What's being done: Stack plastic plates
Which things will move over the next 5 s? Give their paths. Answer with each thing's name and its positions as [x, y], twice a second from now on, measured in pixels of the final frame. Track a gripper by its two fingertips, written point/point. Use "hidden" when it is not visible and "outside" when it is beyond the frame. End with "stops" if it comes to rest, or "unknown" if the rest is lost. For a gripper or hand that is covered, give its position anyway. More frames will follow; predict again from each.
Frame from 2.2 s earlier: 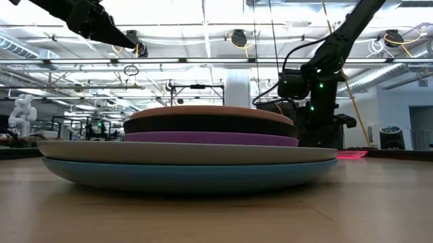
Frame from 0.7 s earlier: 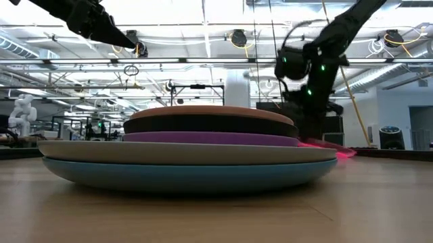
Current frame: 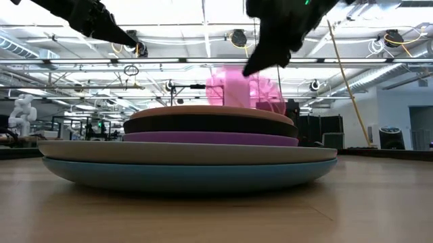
translucent pink plastic plate: [245, 97] [229, 77] [214, 76] hidden hidden hidden hidden hidden hidden hidden hidden
robot's left gripper: [136, 43]/[135, 43] [136, 43]/[135, 43] [136, 43]/[136, 43] [136, 43]/[136, 43] [135, 44]/[135, 43] [116, 100]/[119, 99] [102, 135]/[105, 135] [104, 140]/[108, 141] stops
robot's right gripper: [239, 70]/[239, 70] outside [236, 10]/[234, 17] [238, 12]/[234, 24] [259, 62]/[254, 65] [277, 66]/[274, 63] [280, 34]/[278, 34] [282, 36]/[279, 36] [283, 37]/[281, 37] [285, 39]/[283, 39] [286, 41]/[284, 41]

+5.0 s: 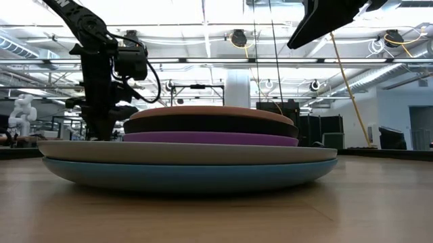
translucent green plastic plate: hidden hidden hidden hidden hidden [129, 124] [154, 85] [186, 44] [204, 58] [207, 80] [205, 83]
robot's left gripper: [104, 139]/[109, 141] [108, 143]/[114, 145] [106, 152]/[112, 156] [108, 154]/[110, 156] [106, 155]/[106, 155] [133, 130]/[133, 130] [164, 73]/[164, 73] outside [184, 45]/[184, 45] [192, 55]/[190, 55] [190, 55]/[189, 55]

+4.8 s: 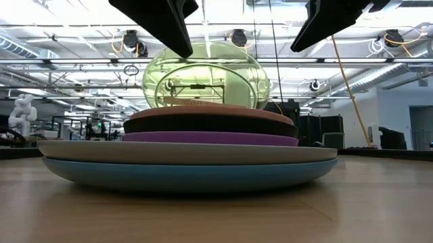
robot's left gripper: [191, 55]/[189, 54] [188, 57]/[187, 57] [189, 61]/[188, 61] [191, 63]/[181, 59] [183, 61]/[167, 60] [155, 22]/[139, 15] [126, 21]/[114, 15] [111, 40]/[103, 35] [104, 47]/[100, 41] [106, 57]/[103, 52] [109, 70]/[103, 63]
robot's right gripper: [289, 44]/[287, 44] [289, 44]/[287, 44] [289, 44]/[287, 44] [289, 44]/[287, 44] [292, 37]/[289, 37] [306, 3]/[301, 6] [327, 8]/[323, 12] [341, 13]/[337, 17] [348, 22]/[344, 26] [350, 29]/[345, 33] [346, 30]/[342, 34]

